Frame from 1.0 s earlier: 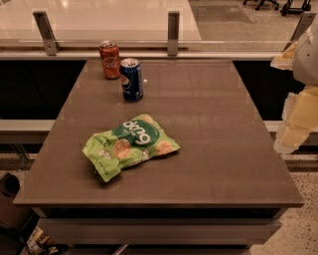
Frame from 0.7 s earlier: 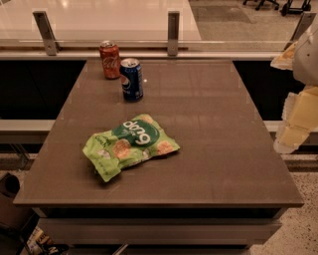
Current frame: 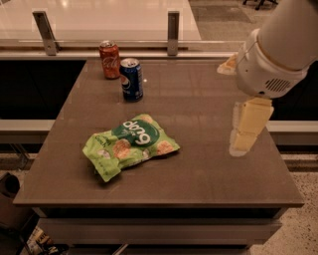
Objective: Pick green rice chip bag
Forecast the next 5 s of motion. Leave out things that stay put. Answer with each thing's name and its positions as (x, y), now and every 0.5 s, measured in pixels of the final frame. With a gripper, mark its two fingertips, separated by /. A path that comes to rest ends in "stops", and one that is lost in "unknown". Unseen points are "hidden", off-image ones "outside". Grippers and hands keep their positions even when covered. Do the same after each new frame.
green rice chip bag: (129, 146) (129, 146) (129, 146) (129, 146) (129, 146) (129, 147) (128, 150) (126, 147) (125, 146) (128, 143) (136, 134)
robot gripper: (237, 154)/(219, 71) (208, 162)/(188, 86) (180, 170)/(157, 102) (160, 174)/(135, 107) (149, 177)/(123, 110) (143, 176)/(119, 116) (139, 170)/(122, 127) (133, 161)/(122, 132) (131, 158)/(123, 133) (132, 154)/(124, 130) (139, 145)/(130, 120)

